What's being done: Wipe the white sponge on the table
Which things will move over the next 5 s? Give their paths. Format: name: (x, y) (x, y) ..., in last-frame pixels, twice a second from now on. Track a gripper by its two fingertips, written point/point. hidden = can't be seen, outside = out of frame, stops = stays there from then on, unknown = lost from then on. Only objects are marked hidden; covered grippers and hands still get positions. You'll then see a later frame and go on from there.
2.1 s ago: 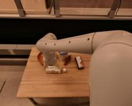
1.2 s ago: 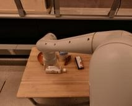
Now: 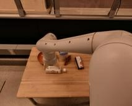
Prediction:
blue and white sponge: (63, 52) (63, 52) (63, 52) (63, 52) (63, 52) (63, 52) (64, 52) (64, 52) (64, 52) (65, 51) (67, 50)
robot's right gripper: (46, 70)/(59, 68) (48, 61)/(60, 59) (52, 55)/(64, 52) (58, 52)/(70, 47) (61, 51)/(72, 47) (59, 51)/(70, 47) (61, 54)/(71, 50) (59, 54)/(69, 51) (61, 54)/(66, 52) (64, 53)/(65, 52) (65, 45)/(66, 45)

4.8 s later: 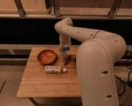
blue and white sponge: (66, 48) (68, 54) (71, 60) (71, 63) (72, 67) (73, 71) (72, 71) (70, 70) (70, 75) (76, 75) (72, 70)
white plastic bottle: (55, 70) (55, 70) (55, 70) (55, 70) (55, 70) (55, 70) (55, 70) (54, 70) (52, 70) stops
robot's right gripper: (65, 48)/(66, 48) (66, 49)/(67, 49) (71, 60)/(71, 60) (71, 63)/(72, 63) (73, 68)/(73, 68) (73, 72)/(73, 72) (72, 72)/(72, 71) (70, 71)/(70, 71) (70, 76)/(70, 76) (76, 75)/(77, 75) (72, 71)/(72, 71)

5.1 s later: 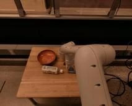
blue and white sponge: (72, 69) (70, 73) (76, 77) (74, 74) (73, 70) (73, 73) (74, 77) (77, 75) (78, 71) (76, 70) (73, 69)
brown snack wrapper: (68, 60) hidden (68, 60) (68, 60) (68, 60) (68, 60) (68, 60) (68, 60) (67, 60) (65, 60) (63, 60)
black and white snack bar: hidden (79, 60) (77, 59) hidden hidden hidden (75, 58) (75, 58) hidden hidden (75, 59)
robot's right gripper: (70, 70)/(71, 70) (68, 74)/(69, 74) (74, 77)/(75, 77) (76, 73)/(77, 73) (71, 70)/(72, 70) (66, 73)/(67, 73) (71, 78)/(72, 77) (76, 76)/(77, 76) (77, 70)/(78, 70) (71, 68)/(72, 68) (67, 70)/(71, 70)

